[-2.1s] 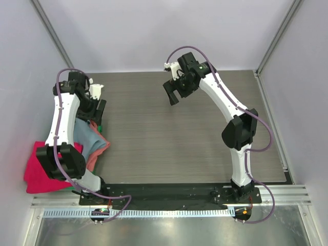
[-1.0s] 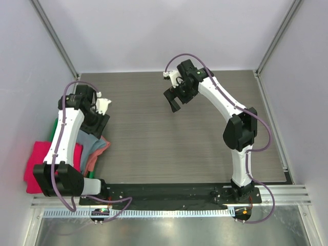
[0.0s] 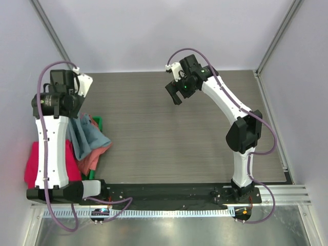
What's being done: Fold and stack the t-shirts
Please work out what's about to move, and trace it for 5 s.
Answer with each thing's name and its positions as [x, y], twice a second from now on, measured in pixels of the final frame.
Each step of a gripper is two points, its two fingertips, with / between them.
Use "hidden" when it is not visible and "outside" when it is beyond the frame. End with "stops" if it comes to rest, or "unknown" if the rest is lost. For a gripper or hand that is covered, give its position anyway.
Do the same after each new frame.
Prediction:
blue-grey t-shirt: [82, 133] [92, 105] [141, 101] [174, 93] [170, 102] [161, 113] [161, 113] [161, 113] [161, 113] [161, 113] [165, 109]
robot's left gripper: [70, 112]/[70, 112] [87, 69]/[87, 70] [143, 66]/[143, 66] [177, 47]/[177, 47] [118, 101]/[127, 107] [120, 106]/[133, 114] [119, 104]/[132, 111] [115, 103]/[128, 110] [114, 102]/[127, 109] stops
robot's right gripper: [175, 103]/[187, 93] [182, 83]/[197, 73] [211, 69]/[230, 61] [240, 74]/[261, 71] [224, 85]/[240, 80] [194, 103]/[200, 94] [197, 102]/[198, 93] [194, 101]/[193, 92] [191, 103]/[191, 96] [189, 104]/[189, 98] [188, 95]/[188, 95]

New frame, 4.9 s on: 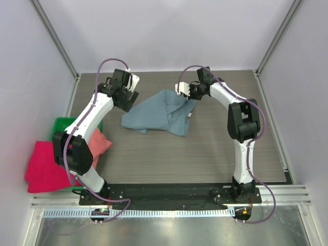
blue-grey t-shirt: [162, 113] [182, 85] [185, 95] [172, 129] [172, 129] [172, 129] [173, 128] [172, 120] [155, 103] [174, 115] [172, 121]
robot's left gripper: [113, 101]/[126, 108] [114, 87]/[128, 94] [118, 89]/[131, 95] [121, 96]/[133, 103] [137, 117]/[147, 123] [142, 126]/[148, 129] [146, 128]/[146, 128] [143, 103]/[143, 103] [127, 89]/[127, 90] [134, 99]/[134, 99] [140, 92]/[149, 98]
robot's right gripper: [189, 97]/[189, 97] [184, 48]/[184, 48] [174, 74]/[174, 74] [180, 85]/[184, 77] [194, 118]/[196, 112] [199, 124]/[200, 117] [202, 125]/[203, 121] [204, 95]/[204, 95] [205, 78]/[205, 78] [210, 87]/[210, 87] [206, 91]/[212, 84]

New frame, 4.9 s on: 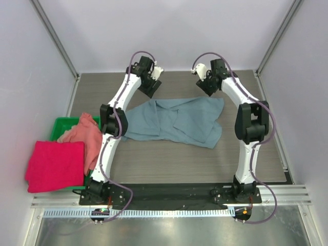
robot's left gripper: [143, 92]/[151, 97] [128, 90]/[141, 97] [132, 97]/[143, 103] [132, 99]/[143, 105] stops
robot's right gripper: [206, 92]/[211, 86] [204, 118]/[206, 112] [202, 138]/[201, 132] [203, 140]/[202, 134] [203, 141]/[202, 135] [204, 142]/[202, 136] [203, 144]/[202, 138] [203, 147]/[201, 141] [202, 142]/[201, 137] stops

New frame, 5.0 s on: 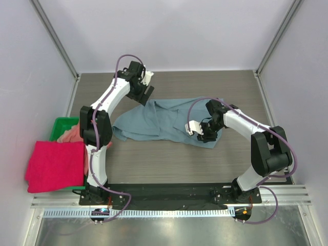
blue-grey t-shirt: [172, 121] [172, 121] [172, 121] [172, 121] [174, 120] [174, 120] [174, 120] [174, 117] [174, 112] [187, 111] [191, 121]
robot's left gripper: [133, 99]/[145, 105] [134, 99]/[145, 105] [134, 99]/[146, 105] [136, 103]/[147, 109] [151, 125]/[156, 131] [158, 132]/[162, 137] [156, 129]/[160, 133] [157, 133]/[157, 133] [136, 92]/[136, 92] [117, 94]/[117, 94] [131, 101]/[131, 101]
robot's right gripper: [204, 142]/[202, 137] [203, 143]/[201, 138] [201, 140]/[201, 139] [203, 106]/[203, 106] [208, 87]/[208, 87] [207, 88]/[207, 88] [208, 90]/[208, 90] [208, 90]/[208, 90] [215, 68]/[215, 68] [253, 62]/[253, 62] [241, 72]/[241, 72]

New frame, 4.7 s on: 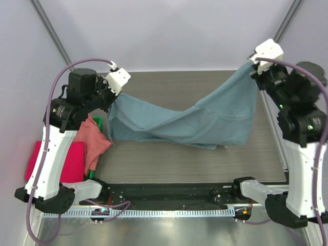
blue-grey t-shirt: [194, 116] [188, 125] [184, 130] [184, 131] [184, 131] [184, 130] [185, 112] [194, 93] [207, 90] [198, 105] [187, 83]
robot's left gripper: [115, 96]/[115, 96] [138, 117]/[139, 118] [127, 109]/[134, 113] [128, 125]/[133, 127] [130, 125]/[134, 127] [132, 127]/[132, 127] [122, 91]/[122, 91] [104, 70]/[104, 70] [80, 61]/[80, 61] [79, 43]/[79, 43] [103, 41]/[103, 41]
robot's right gripper: [255, 62]/[255, 62] [233, 86]/[233, 86] [225, 82]/[225, 82] [223, 85]/[223, 85] [223, 88]/[223, 88] [223, 88]/[223, 88] [244, 61]/[244, 61] [300, 27]/[300, 27] outside outside [285, 3]/[285, 3]

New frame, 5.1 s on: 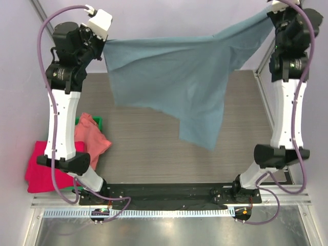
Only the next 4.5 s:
blue-grey t-shirt: [183, 74] [210, 56] [196, 89] [178, 147] [179, 138] [178, 121] stops
robot's left gripper: [100, 39]/[100, 39] [74, 41]/[74, 41] [46, 13]/[46, 13] [117, 83]/[117, 83] [128, 83]/[128, 83] [125, 75]/[125, 75] [124, 69]/[124, 69] [129, 71]/[129, 71] [129, 67]/[129, 67] [126, 69]/[126, 69]
robot's right gripper: [293, 0]/[293, 0] outside outside [258, 64]/[258, 64] [240, 65]/[240, 65] [234, 54]/[234, 54] [226, 54]/[226, 54] [232, 58]/[232, 58] [232, 61]/[232, 61] [237, 62]/[237, 62]

